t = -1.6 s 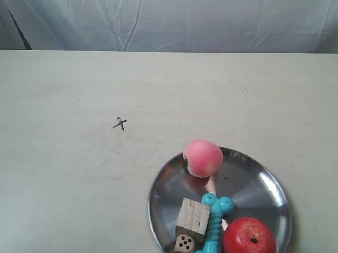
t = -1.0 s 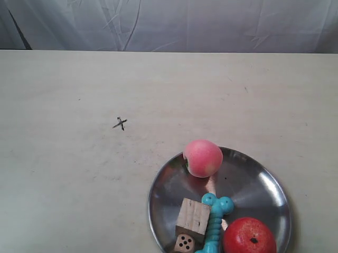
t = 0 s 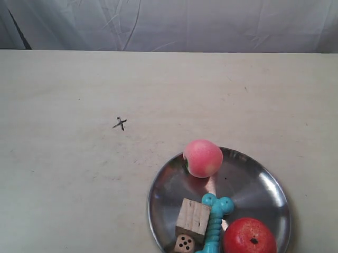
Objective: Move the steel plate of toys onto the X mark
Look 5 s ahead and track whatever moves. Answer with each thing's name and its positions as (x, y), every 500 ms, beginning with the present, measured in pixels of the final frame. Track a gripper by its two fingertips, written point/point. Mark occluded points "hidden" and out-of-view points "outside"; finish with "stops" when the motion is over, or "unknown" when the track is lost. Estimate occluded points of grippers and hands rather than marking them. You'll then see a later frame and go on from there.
round steel plate: (219, 207) (219, 207) (219, 207) (219, 207) (219, 207) (217, 206) (215, 206) (212, 201) (207, 180) (176, 142) (126, 124)
pink toy peach: (203, 158) (203, 158) (203, 158) (203, 158) (203, 158) (202, 158) (201, 157) (198, 152) (196, 131) (172, 96) (128, 81)
red toy apple: (249, 241) (249, 241) (249, 241) (249, 241) (249, 241) (247, 241) (244, 241) (239, 233) (231, 206) (195, 162) (142, 141)
turquoise toy bone: (214, 228) (214, 228) (214, 228) (214, 228) (214, 228) (212, 228) (209, 228) (205, 222) (199, 197) (167, 154) (119, 135)
wooden block: (193, 220) (193, 220) (193, 220) (193, 220) (193, 220) (191, 219) (189, 219) (185, 210) (181, 183) (150, 140) (102, 122)
small wooden die: (184, 245) (184, 245) (184, 245) (184, 245) (184, 245) (182, 245) (179, 245) (176, 235) (170, 205) (139, 160) (92, 140)
robot's left gripper: outside (15, 53)/(16, 53) (111, 149)/(112, 149) (130, 179)/(130, 178) (132, 192)/(145, 183) (149, 209)/(163, 200) (153, 209)/(167, 200) (156, 205)/(157, 204) (160, 178)/(161, 178) (132, 128)/(133, 127) (79, 112)/(80, 111)
robot's right gripper: outside (332, 158)/(332, 158) (294, 190)/(295, 190) (304, 202)/(304, 202) (291, 207)/(314, 213) (287, 218)/(310, 226) (272, 229)/(294, 235) (279, 235)/(283, 236) (274, 210)/(277, 211) (241, 157)/(244, 158) (174, 141)/(177, 141)

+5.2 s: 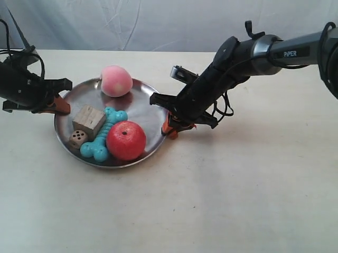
round steel plate: (111, 123) (114, 128) (115, 129) (111, 128) stops
pink toy peach: (116, 81) (108, 90) (111, 93) (108, 92) (102, 93) (100, 94) (98, 94) (99, 94) (104, 93) stops
turquoise toy bone: (105, 134) (105, 140) stops
wooden block: (89, 122) (90, 130) (90, 131) stops
small wooden die: (78, 139) (81, 147) (81, 148) (82, 150) (84, 151) stops
robot's left gripper: (71, 112)/(73, 111) (70, 126)/(80, 123) (62, 130)/(79, 126) (45, 133)/(64, 130) (39, 97)/(40, 97) (0, 58)/(1, 58) (4, 75)/(4, 75) (3, 69)/(3, 69) outside outside outside
robot's right gripper: (165, 142)/(168, 143) (157, 143)/(173, 145) (158, 143)/(178, 143) (168, 141)/(187, 141) (189, 118)/(190, 117) (240, 71)/(240, 71) (272, 41)/(272, 41) outside outside outside outside

